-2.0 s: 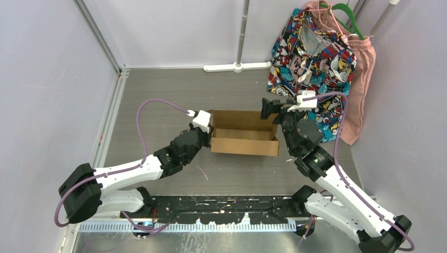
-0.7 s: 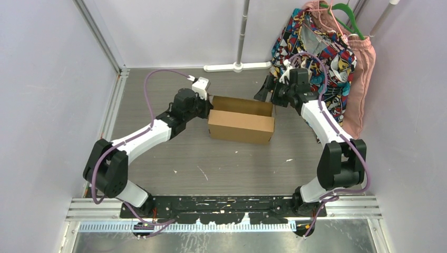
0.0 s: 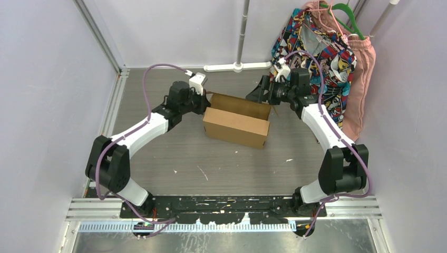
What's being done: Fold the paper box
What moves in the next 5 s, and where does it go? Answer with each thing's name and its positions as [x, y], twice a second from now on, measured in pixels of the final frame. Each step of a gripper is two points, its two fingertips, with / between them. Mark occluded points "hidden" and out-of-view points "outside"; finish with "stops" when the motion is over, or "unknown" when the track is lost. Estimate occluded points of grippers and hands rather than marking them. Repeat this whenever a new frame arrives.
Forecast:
brown cardboard box: [237, 120] [235, 122] [233, 124] [231, 125] [229, 125] [228, 126] [227, 126] [226, 126] [223, 128] stops
robot's left gripper: [209, 104]/[210, 104] [209, 101]/[210, 101] [209, 101]/[209, 102] [206, 100]/[209, 101] [204, 99]/[208, 100] [196, 98]/[206, 100] [193, 93]/[206, 96] [193, 94]/[206, 98] [195, 91]/[208, 93] [193, 85]/[204, 86] [183, 80]/[195, 81]
robot's right gripper: [246, 97]/[259, 99] [239, 107]/[252, 103] [244, 109]/[253, 105] [247, 109]/[250, 107] [246, 111]/[248, 109] [245, 111]/[247, 110] [245, 113]/[247, 112] [243, 113]/[245, 112] stops

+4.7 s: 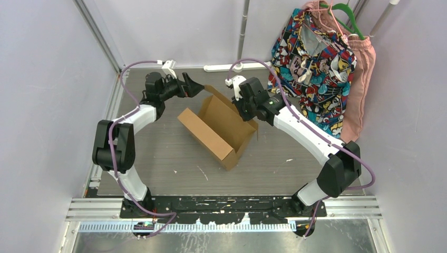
brown cardboard box: [220, 129] [220, 129] [219, 129] [218, 129] [217, 130] [216, 132] [215, 132] [213, 133] [211, 132] stops
robot's left gripper: [191, 85]/[203, 86] [177, 75]/[181, 76] [189, 113]/[190, 113] [182, 131]/[183, 131] [188, 141]/[189, 141] [193, 141]/[194, 141] [195, 141]/[195, 141] [196, 141]/[196, 141] stops
robot's right gripper: [240, 114]/[242, 113] [240, 115]/[242, 113] [239, 115]/[241, 114] [239, 116]/[240, 115] [237, 117]/[238, 116] [232, 120]/[233, 118] [227, 122]/[229, 120] [220, 123]/[222, 122] [214, 127]/[215, 126] [212, 127]/[214, 126] [209, 128]/[211, 126]

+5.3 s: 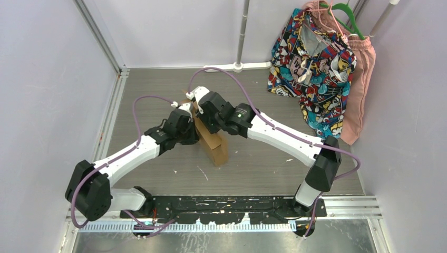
robot's left gripper: [198, 138]/[199, 138] [190, 131]/[190, 131] [179, 116]/[180, 116] [187, 111]/[188, 111] [193, 115]/[194, 115] [194, 114]/[194, 114] [196, 112]/[196, 112] [195, 115]/[195, 115] [199, 116]/[200, 116] [203, 115]/[204, 115] [204, 110]/[204, 110]
robot's right gripper: [207, 126]/[209, 124] [201, 125]/[204, 123] [202, 125]/[204, 123] [202, 127]/[204, 124] [201, 133]/[206, 127] [212, 141]/[219, 134] [203, 172]/[207, 165] [200, 160]/[206, 154] [214, 142]/[222, 138] stops

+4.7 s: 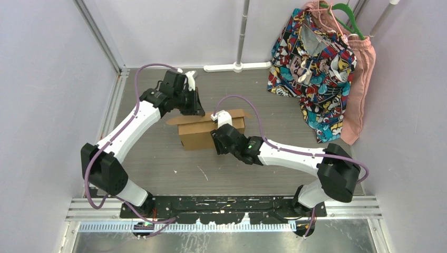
brown cardboard box: [210, 129] [211, 129] [211, 127] [211, 126] [210, 127] [211, 127] [213, 123] [216, 123] [220, 126] [223, 129] [224, 131]
robot's left gripper: [204, 113]/[205, 113] [203, 109]/[203, 109] [202, 105]/[203, 105] [202, 109]/[203, 109] [202, 115]/[203, 115] [206, 120]/[207, 120] [215, 117]/[215, 117] [221, 119]/[221, 119] [227, 122]/[227, 122] stops
robot's right gripper: [216, 144]/[224, 140] [216, 145]/[224, 141] [216, 146]/[223, 142] [214, 148]/[222, 144] [207, 141]/[215, 137] [206, 135]/[215, 132] [206, 132]/[215, 130] [206, 131]/[215, 130] [214, 138]/[224, 137] [218, 135]/[229, 134] [215, 139]/[226, 137]

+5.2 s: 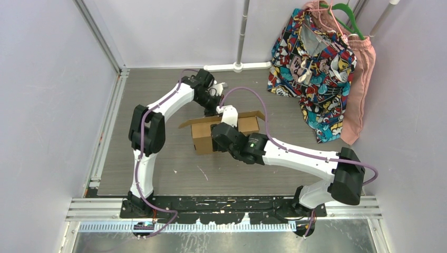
robot's left gripper: [225, 124]/[226, 124] [225, 123]/[225, 123] [219, 118]/[220, 118] [197, 95]/[205, 94] [178, 85]/[197, 83] [165, 99]/[187, 101] [170, 108]/[191, 113] [172, 115]/[191, 122] [175, 117]/[187, 122] [179, 119]/[186, 122] [182, 121]/[185, 122]
robot's right gripper: [214, 139]/[226, 137] [214, 142]/[228, 138] [229, 134]/[244, 129] [254, 117]/[277, 112] [258, 110]/[282, 105] [272, 102]/[291, 102] [264, 108]/[277, 106] [261, 113]/[272, 111] [262, 116]/[270, 113] [262, 115]/[268, 113] [260, 116]/[266, 114]

